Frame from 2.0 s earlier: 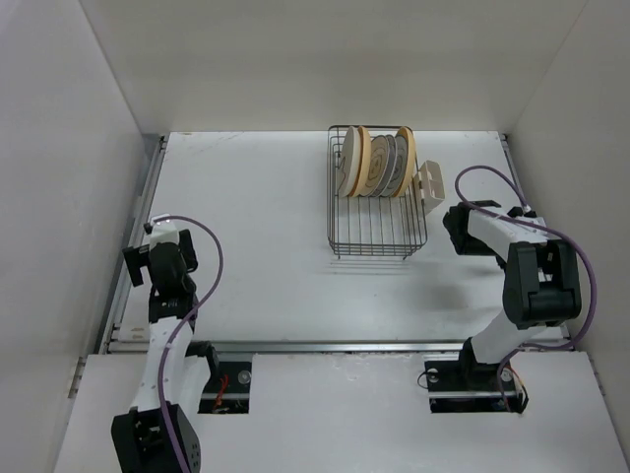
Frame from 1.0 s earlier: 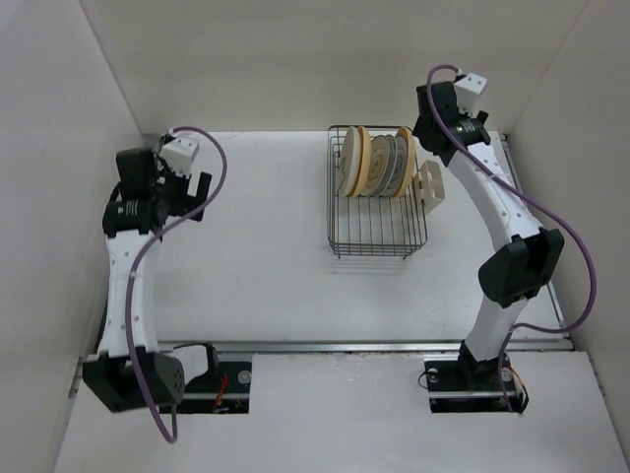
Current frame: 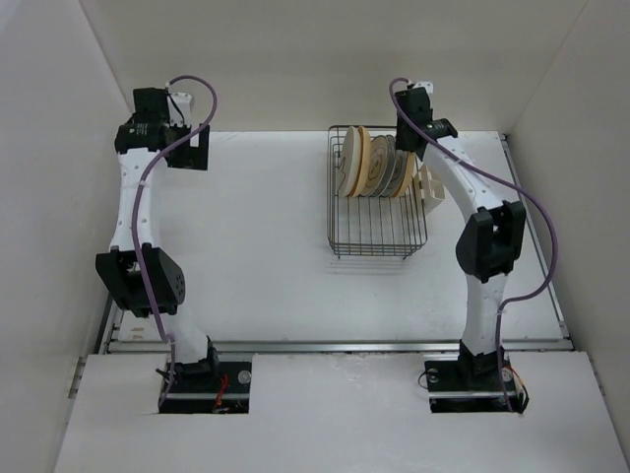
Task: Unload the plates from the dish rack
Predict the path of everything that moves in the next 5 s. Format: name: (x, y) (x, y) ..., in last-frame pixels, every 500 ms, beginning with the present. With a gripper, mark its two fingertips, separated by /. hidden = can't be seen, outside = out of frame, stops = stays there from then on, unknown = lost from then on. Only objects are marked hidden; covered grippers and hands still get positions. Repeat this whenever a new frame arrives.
yellow plate: (403, 162) (403, 162) (403, 162) (406, 162) (412, 156) (421, 146) (440, 121) (419, 117) (313, 163) (281, 194) (268, 203)
white plate with thin dark rim: (395, 166) (395, 166) (395, 166) (395, 166) (399, 165) (407, 165) stops
plate with green lettered rim: (385, 166) (385, 166) (385, 166) (385, 166) (389, 165) (397, 164) stops
white plate with thin dark rim: (376, 166) (376, 166) (376, 166) (376, 166) (381, 165) (389, 163) stops
yellow plate: (359, 162) (359, 162) (359, 162) (359, 162) (365, 160) (374, 157) stops
cream plate: (349, 162) (349, 162) (349, 162) (349, 162) (355, 160) (363, 157) stops
robot's left gripper: (166, 162)/(205, 165) (175, 174)/(213, 180) (176, 179)/(213, 186) (176, 178)/(213, 185) (182, 180)/(218, 189) (187, 181)/(224, 191) (186, 181)/(223, 191) (202, 182)/(237, 192) (233, 170)/(263, 178) (250, 189)/(259, 190) (243, 202)/(245, 202)
robot's right gripper: (407, 142)/(418, 142) (408, 144)/(415, 143) (412, 142)/(416, 142) (417, 139)/(420, 139) (430, 129)/(431, 129) (433, 129)/(434, 128) (450, 108)/(450, 108) (486, 83)/(486, 83) (346, 115)/(346, 115) (305, 168)/(305, 168) (311, 150)/(334, 147)

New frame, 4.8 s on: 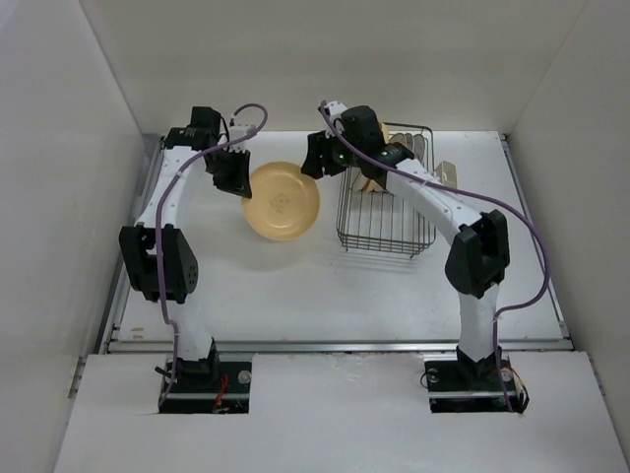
wire dish rack: (390, 188) (390, 188) (390, 188) (390, 188) (391, 187) (392, 187) (392, 187) (392, 187) (397, 188) (407, 189) (408, 189)
yellow plate: (281, 200) (247, 208) (232, 207) stops
white plate with thin dark rim: (408, 165) (408, 165) (408, 165) (410, 165) (426, 146) (351, 170) (294, 240) (285, 271) (288, 272) stops
yellow plate: (376, 157) (376, 157) (376, 157) (376, 157) (378, 156) (379, 156) (379, 156) (379, 156) (383, 157) (389, 160) (389, 160)
robot's left gripper: (249, 195)/(251, 196) (218, 211)/(221, 210) (202, 218)/(212, 213) (191, 222)/(211, 213) (179, 221)/(203, 213) (173, 228)/(196, 221) (165, 246)/(189, 236) (162, 248)/(187, 239) stops
robot's right gripper: (302, 170)/(317, 164) (394, 125)/(414, 132) (426, 157)/(441, 164) (425, 162)/(425, 162) (441, 145)/(441, 145) (416, 122)/(416, 122) (304, 242)/(304, 242) (300, 259)/(307, 254) (309, 252)/(321, 245) (313, 239)/(332, 229) (379, 108)/(401, 114)

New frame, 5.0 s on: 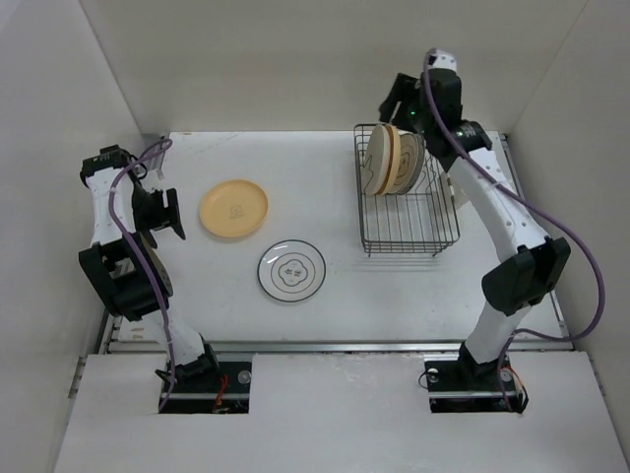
plate with green lettered rim: (411, 164) (411, 164) (411, 162) hidden hidden (294, 207) (291, 265) (287, 270) stops
robot's right gripper: (379, 108)/(402, 114) (425, 140)/(437, 145) (421, 160)/(432, 164) (429, 159)/(429, 159) (413, 110)/(413, 110) (301, 243)/(301, 242) (301, 260)/(315, 250) (300, 251)/(316, 236) (366, 130)/(389, 133) (416, 137)/(434, 146) (420, 160)/(420, 160)

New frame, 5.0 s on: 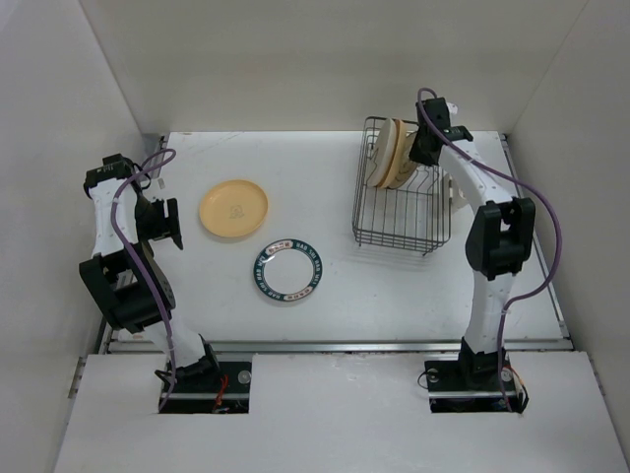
white plate with thin dark rim: (406, 160) hidden (282, 237) (289, 262) (285, 273) stops
robot's right gripper: (420, 160)/(420, 160) (453, 122)/(453, 122) (301, 189)/(301, 189) (298, 254)/(311, 244) (295, 249)/(313, 231) (375, 113)/(397, 121) (391, 137)/(407, 144) (395, 133)/(416, 142) (400, 130)/(415, 136) (396, 150)/(407, 153) (411, 142)/(415, 142)

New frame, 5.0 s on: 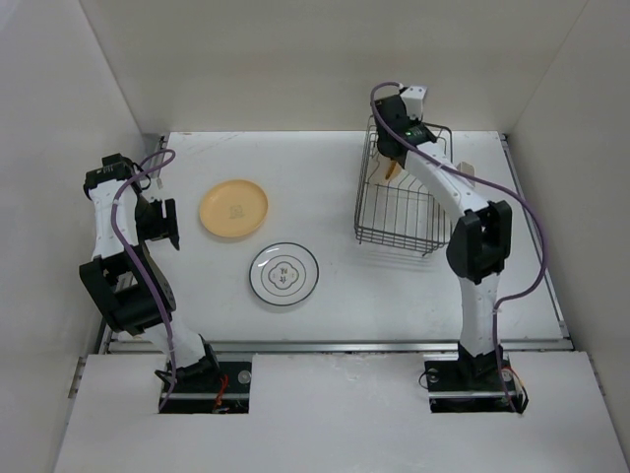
yellow plate: (396, 145) (407, 72) (257, 222) (244, 236) (237, 214) (236, 205) stops
cream plate: (381, 151) (381, 153) (381, 153) (381, 153) (381, 153) (381, 153) (381, 153) (392, 125) (338, 159) (242, 241) (241, 222)
robot's left gripper: (151, 254)/(178, 248) (165, 244)/(199, 236) (197, 217)/(222, 215) (222, 228)/(225, 228) (196, 198)/(199, 197) (188, 229)/(215, 225) (154, 225)/(190, 221) (163, 232)/(201, 229) (199, 208)/(228, 211) (207, 216)/(228, 218) (215, 213)/(219, 212)
robot's right gripper: (411, 141)/(415, 142) (423, 78)/(429, 78) (267, 226)/(269, 226) (259, 225)/(260, 225) (277, 167)/(300, 166) (349, 118)/(381, 126) (381, 147)/(397, 151) (408, 120)/(413, 121) (291, 161)/(293, 159) (254, 228)/(254, 227) (255, 199)/(270, 194)

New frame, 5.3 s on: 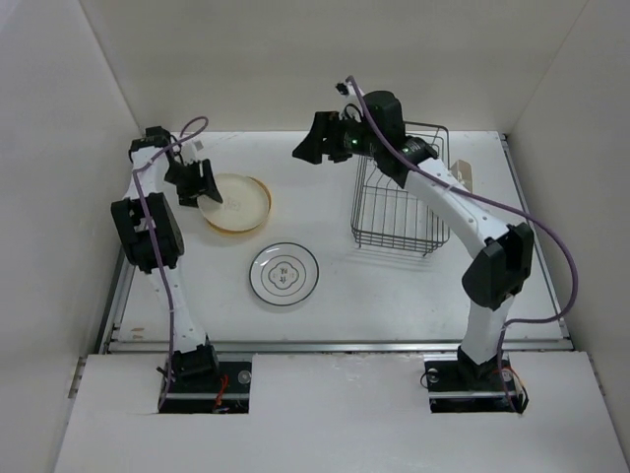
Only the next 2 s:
robot's left gripper: (208, 206)/(223, 200) (180, 214)/(214, 210) (125, 226)/(163, 213) (105, 237)/(145, 224) (108, 245)/(149, 232)
robot's right gripper: (293, 153)/(314, 150) (316, 148)/(342, 147) (489, 138)/(514, 163) (542, 138)/(563, 172) (535, 148)/(556, 181)

